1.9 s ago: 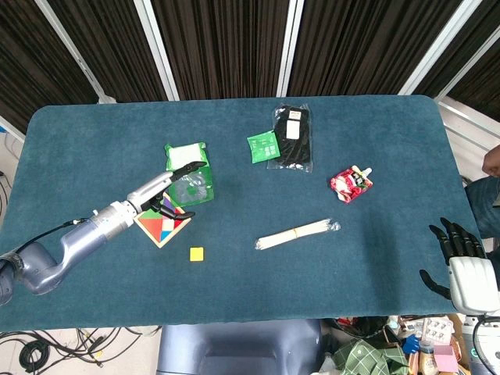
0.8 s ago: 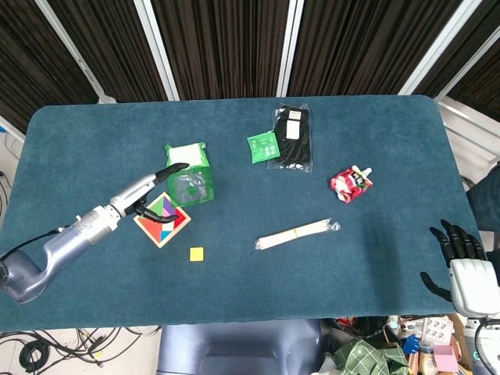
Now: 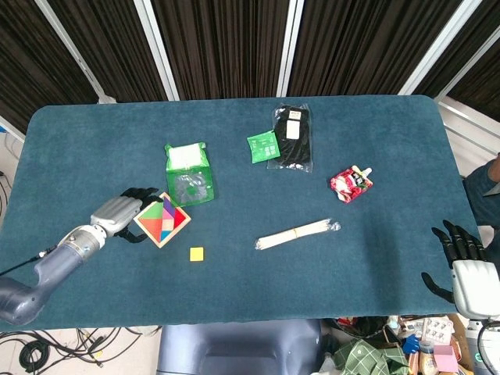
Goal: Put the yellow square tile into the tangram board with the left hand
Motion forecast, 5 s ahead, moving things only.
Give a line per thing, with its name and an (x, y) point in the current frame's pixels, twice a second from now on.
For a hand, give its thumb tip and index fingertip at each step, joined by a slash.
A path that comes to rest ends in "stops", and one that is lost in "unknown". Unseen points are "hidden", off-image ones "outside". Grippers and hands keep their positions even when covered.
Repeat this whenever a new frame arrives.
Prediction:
yellow square tile: (197, 254) (197, 254) (197, 254) (197, 254) (197, 254) (197, 254) (197, 254) (197, 254) (196, 253) (192, 247) (181, 226)
left robot hand: (147, 236)/(162, 201) (152, 255)/(159, 228) (170, 259)/(176, 234) (184, 261)/(189, 240) (189, 261)/(193, 243) (191, 262)/(194, 244) (192, 262)/(195, 245) (194, 262)/(196, 246) (194, 261)/(197, 245) (189, 254)/(194, 239) (178, 233)/(182, 218)

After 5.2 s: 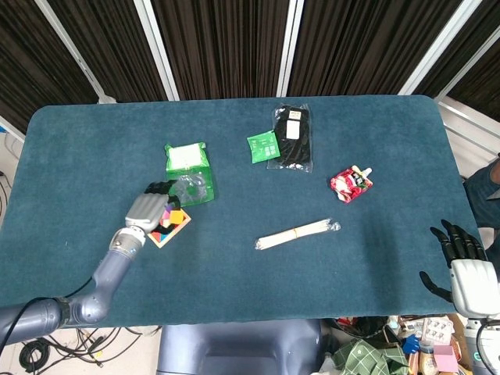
yellow square tile: (177, 217) (166, 213) (167, 221) stops
left robot hand: (174, 225)/(177, 209) (163, 222)/(166, 206) (165, 229)/(168, 214) stops

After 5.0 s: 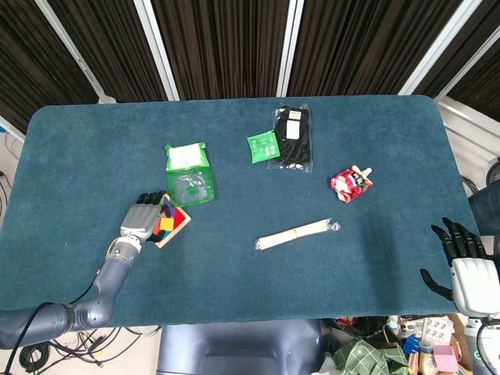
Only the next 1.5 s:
left robot hand: (164, 231)/(169, 217) (165, 231)/(170, 216) (166, 231)/(170, 209) (136, 218)/(140, 175)

